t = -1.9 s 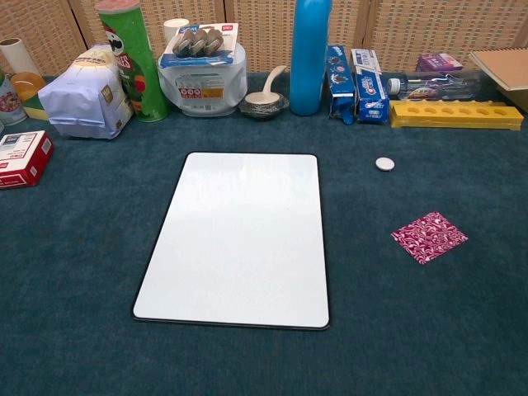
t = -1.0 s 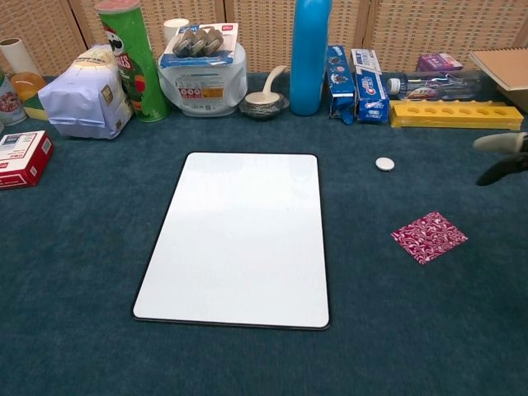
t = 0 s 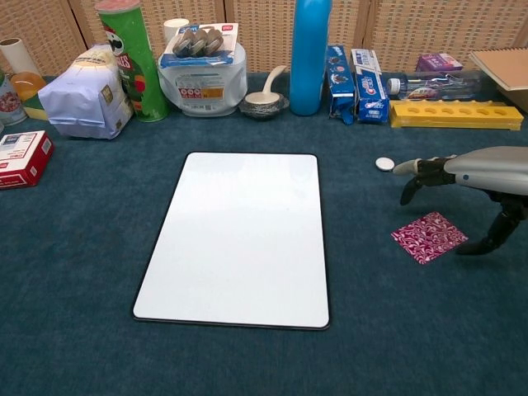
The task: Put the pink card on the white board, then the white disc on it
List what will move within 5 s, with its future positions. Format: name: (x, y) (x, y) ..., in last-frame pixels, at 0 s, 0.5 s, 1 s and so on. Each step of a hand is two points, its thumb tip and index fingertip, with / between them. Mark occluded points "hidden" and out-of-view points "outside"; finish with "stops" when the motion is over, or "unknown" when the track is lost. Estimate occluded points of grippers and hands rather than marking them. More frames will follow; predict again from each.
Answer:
pink patterned card: (429, 238) (429, 238) (429, 238) (429, 238) (428, 238) (427, 238) (427, 238) (415, 228) (366, 216) (299, 216) (257, 219)
silver and black robot hand: (460, 251)/(403, 202) (458, 251)/(407, 209) (456, 252)/(408, 213) (453, 252)/(407, 214) (450, 252)/(408, 216) (448, 252)/(410, 219) (448, 251)/(411, 219) (437, 240)/(399, 209) (387, 228)/(351, 197) (318, 227)/(290, 197) (270, 229)/(242, 188)

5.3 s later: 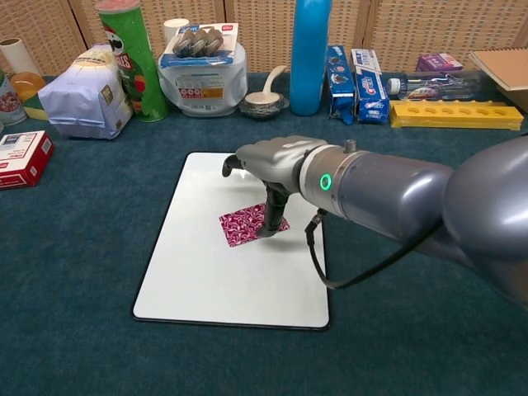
white disc: (384, 164) (384, 164) (384, 164) (384, 164) (384, 164) (384, 164) (384, 164) (385, 165) (386, 165) (383, 166) (358, 169)
silver and black robot hand: (260, 233)/(226, 174) (321, 183)/(292, 140) (379, 162)/(360, 134) (395, 161)/(380, 138) (395, 163)/(382, 142) (391, 172)/(377, 153) (390, 174)/(379, 156) (390, 174)/(381, 157) (391, 175)/(382, 158) (388, 175)/(380, 159) (363, 178)/(354, 161)

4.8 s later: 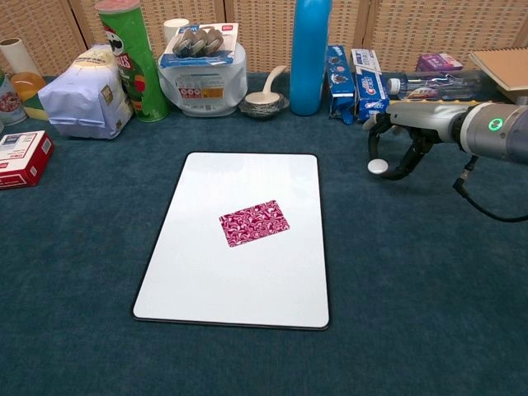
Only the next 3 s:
white disc: (378, 167) (329, 173) (277, 199) (252, 213) (246, 220) stops
silver and black robot hand: (382, 175)/(374, 158) (336, 182)/(323, 164) (285, 208)/(273, 189) (259, 224)/(248, 203) (255, 227)/(235, 191) (290, 201)/(252, 128) (444, 141)/(414, 30)

